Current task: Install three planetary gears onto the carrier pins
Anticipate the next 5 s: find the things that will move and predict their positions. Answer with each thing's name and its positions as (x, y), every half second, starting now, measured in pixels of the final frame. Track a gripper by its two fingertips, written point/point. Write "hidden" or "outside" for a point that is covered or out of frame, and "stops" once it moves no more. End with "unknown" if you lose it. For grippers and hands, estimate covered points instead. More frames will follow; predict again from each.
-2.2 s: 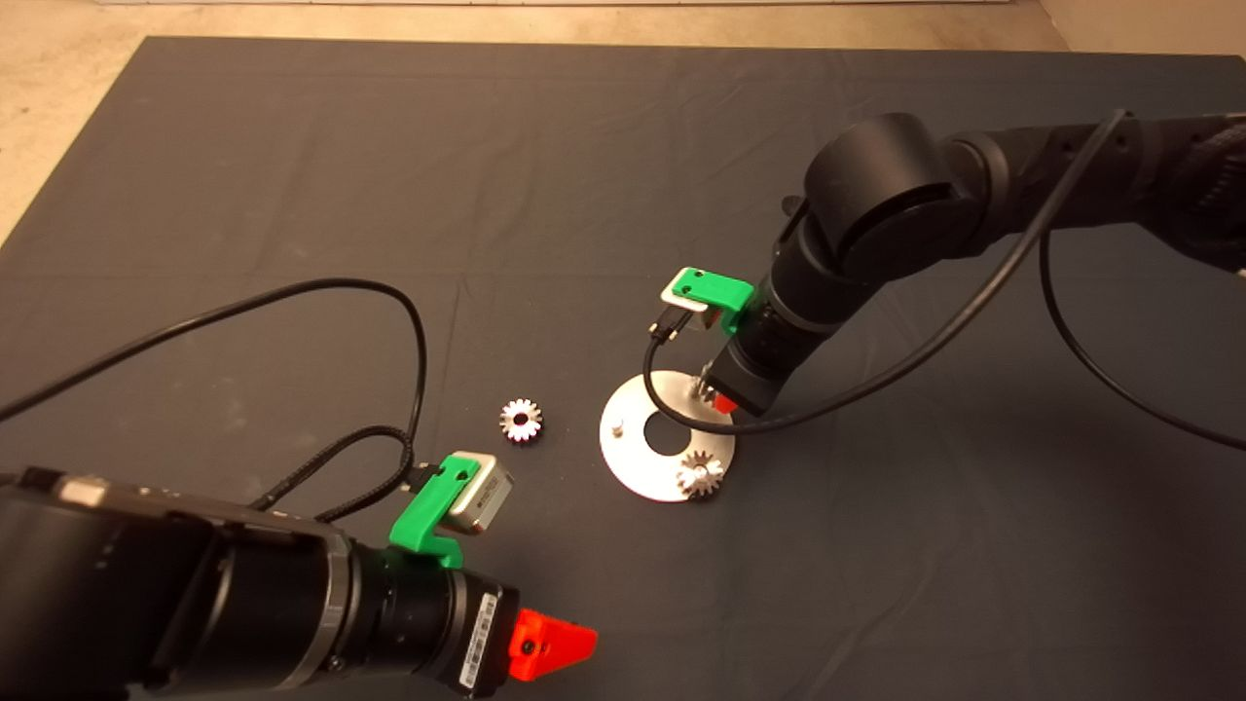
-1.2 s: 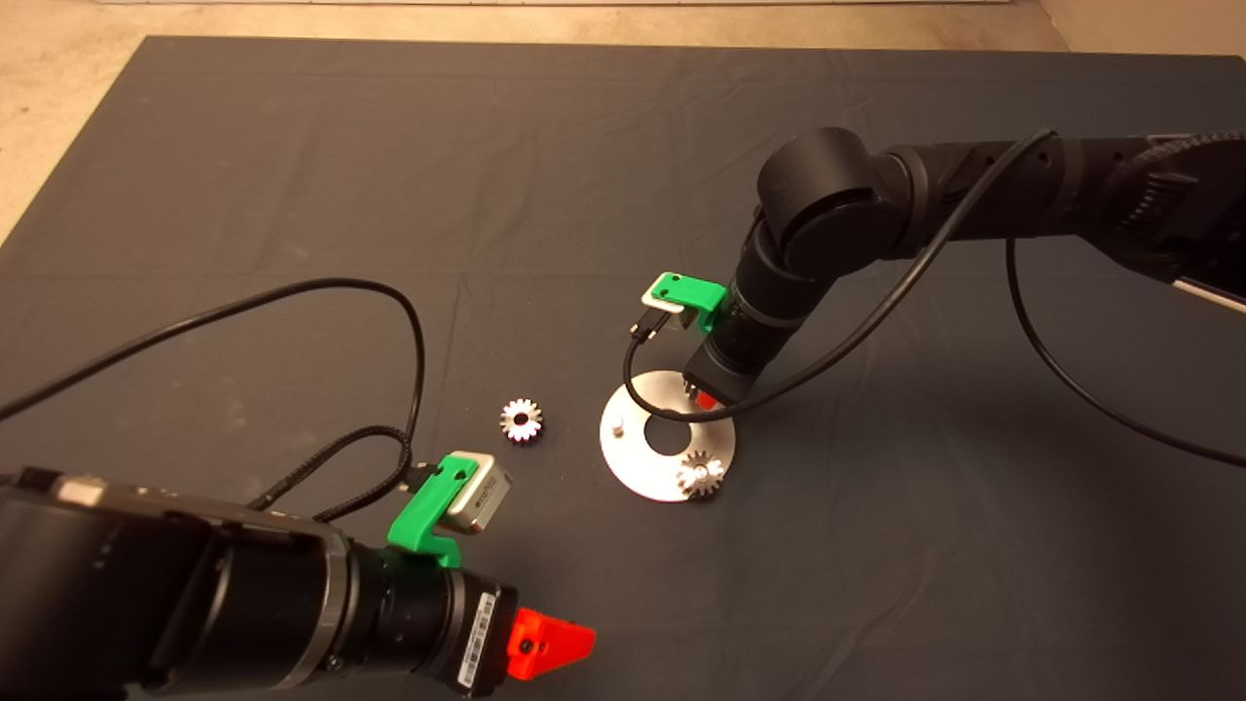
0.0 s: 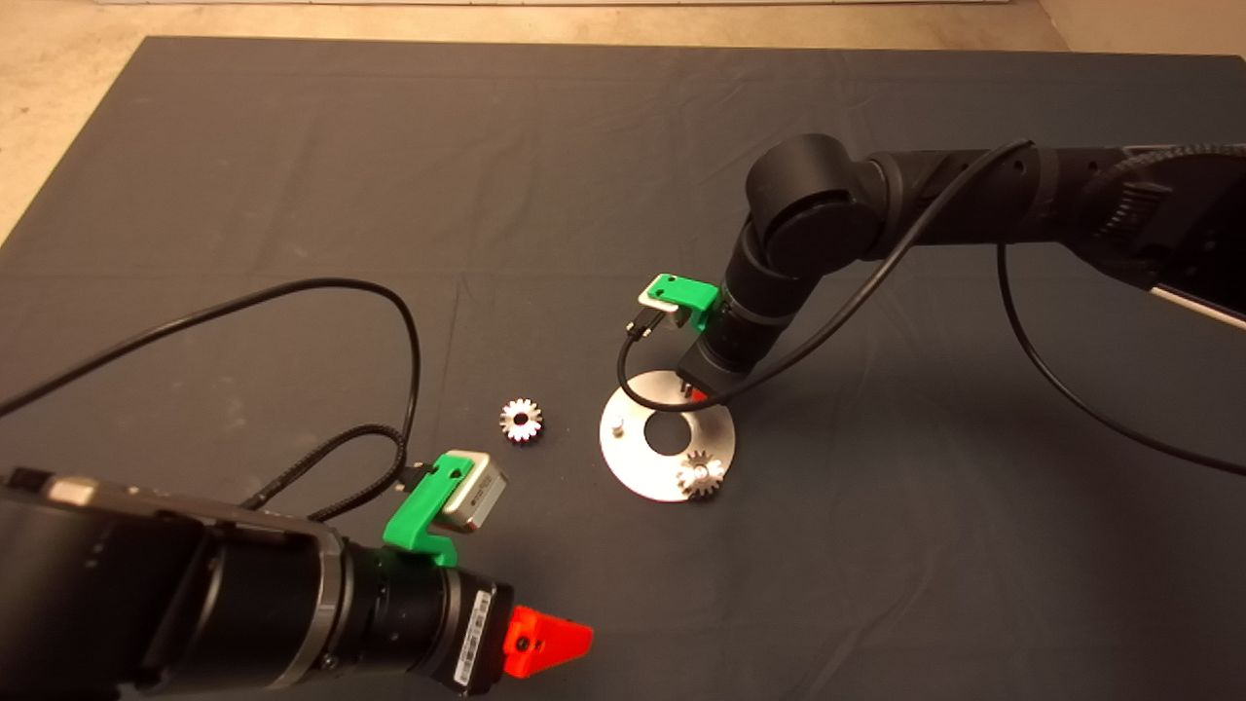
robot's left gripper: (486, 597)/(578, 629) (476, 595)/(567, 622) (477, 595)/(568, 622) (473, 594)/(564, 619) (469, 593)/(560, 617) stops

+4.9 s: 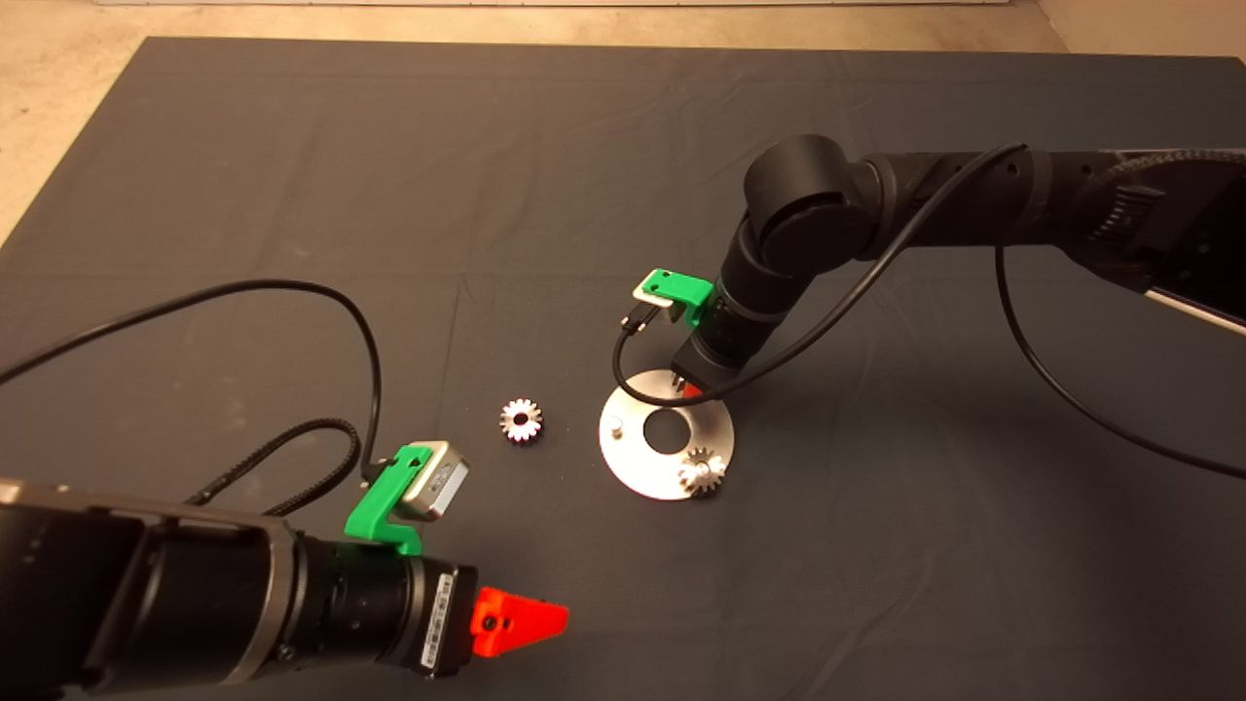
robot's left gripper: (465, 591)/(553, 610) (462, 590)/(550, 609) (456, 588)/(542, 602) (457, 588)/(543, 602) (457, 588)/(543, 602) (457, 588)/(543, 602) (457, 588)/(543, 602) (441, 577)/(527, 593) (404, 558)/(491, 599) (379, 495)/(453, 566) (457, 410)/(524, 471)
robot's right gripper: (695, 389)/(711, 369) (697, 389)/(713, 369) (702, 392)/(717, 371) (714, 399)/(729, 378) (713, 400)/(729, 377) (711, 399)/(731, 371) (676, 370)/(704, 337) (866, 385)/(905, 356) (1032, 454)/(1088, 430) (1049, 477)/(1105, 455) (1033, 479)/(1086, 457)

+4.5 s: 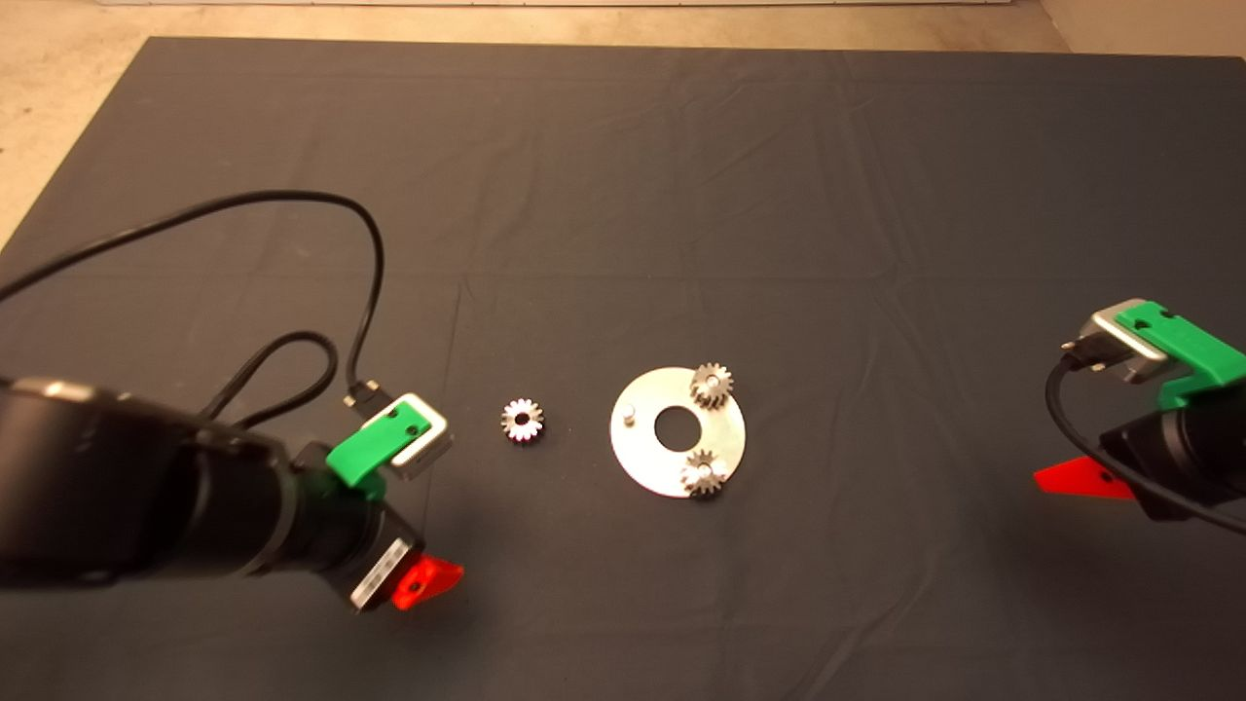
robot's left gripper: (383, 489)/(456, 559) (462, 408)/(528, 469) (483, 425)/(547, 484) (479, 408)/(542, 466) (487, 400)/(547, 455) (494, 410)/(550, 463) (502, 411)/(550, 455) (508, 415)/(549, 453) (511, 416)/(544, 446) (514, 414)/(540, 439) (516, 414)/(538, 435)
robot's right gripper: (1047, 478)/(1103, 455) (1033, 479)/(1086, 457) (1030, 485)/(1082, 463) (1022, 492)/(1071, 470) (1022, 492)/(1072, 470) (1022, 493)/(1072, 471) stops

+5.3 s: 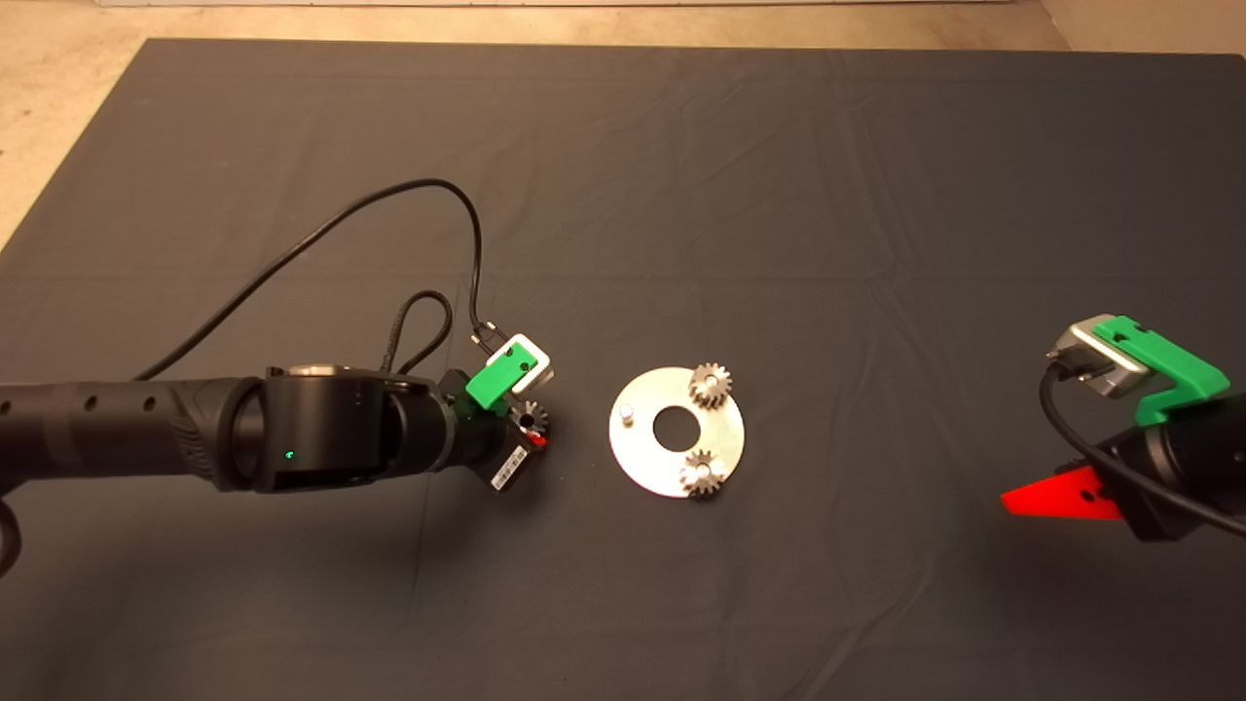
small silver gear: (528, 421) (534, 435) (544, 455) (572, 425) (600, 419) (613, 419) (618, 413) (621, 406) (633, 402) stops
robot's left gripper: (517, 415)/(537, 434) (522, 425)/(539, 441) (535, 449)/(548, 464) (565, 417)/(577, 432) (589, 413)/(601, 428) (602, 410)/(613, 425) (611, 407)/(622, 421) (614, 403)/(624, 416) (629, 398)/(640, 412) stops

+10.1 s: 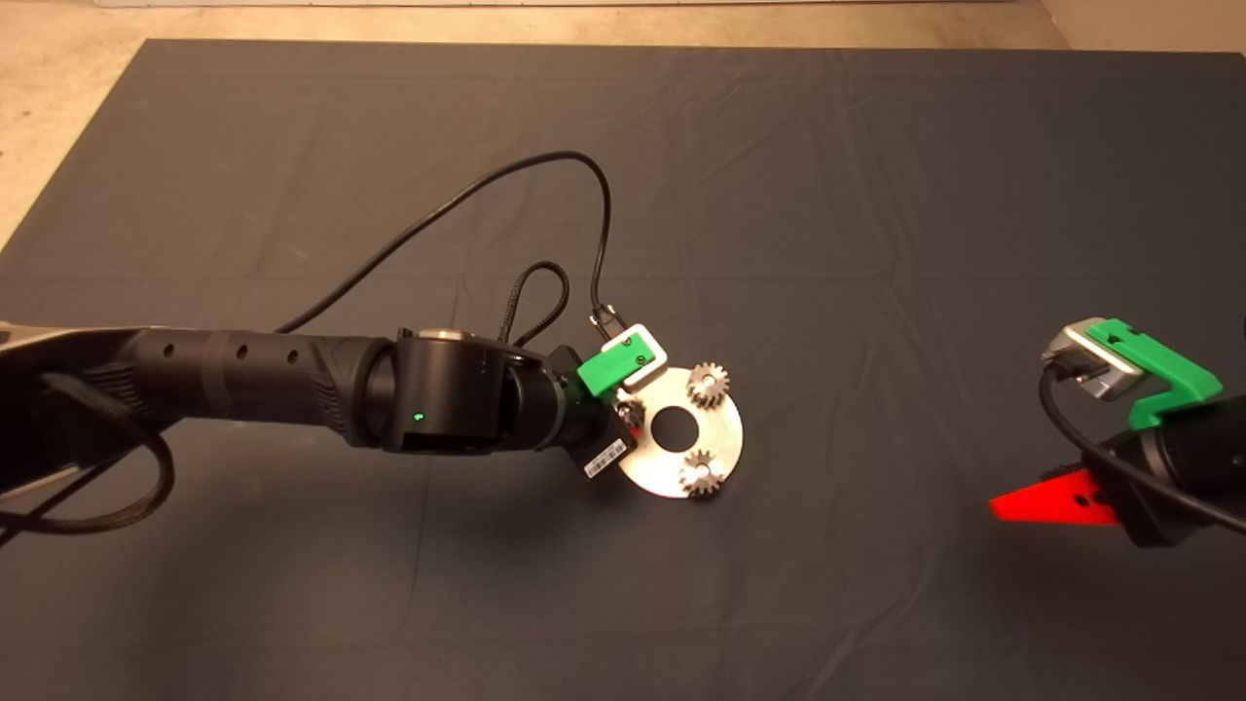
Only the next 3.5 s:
robot's left gripper: (617, 404)/(626, 417) (616, 404)/(626, 418) (616, 404)/(627, 419) (614, 401)/(629, 422) (613, 400)/(635, 430) (572, 419)/(599, 450) (462, 497)/(504, 517) (451, 560)/(498, 578)
robot's right gripper: (1004, 504)/(1048, 483) (1004, 504)/(1048, 483) (1004, 504)/(1048, 483) (1004, 504)/(1048, 483) (1004, 504)/(1048, 483) (997, 503)/(1040, 479) (888, 442)/(937, 419) (879, 439)/(936, 426)

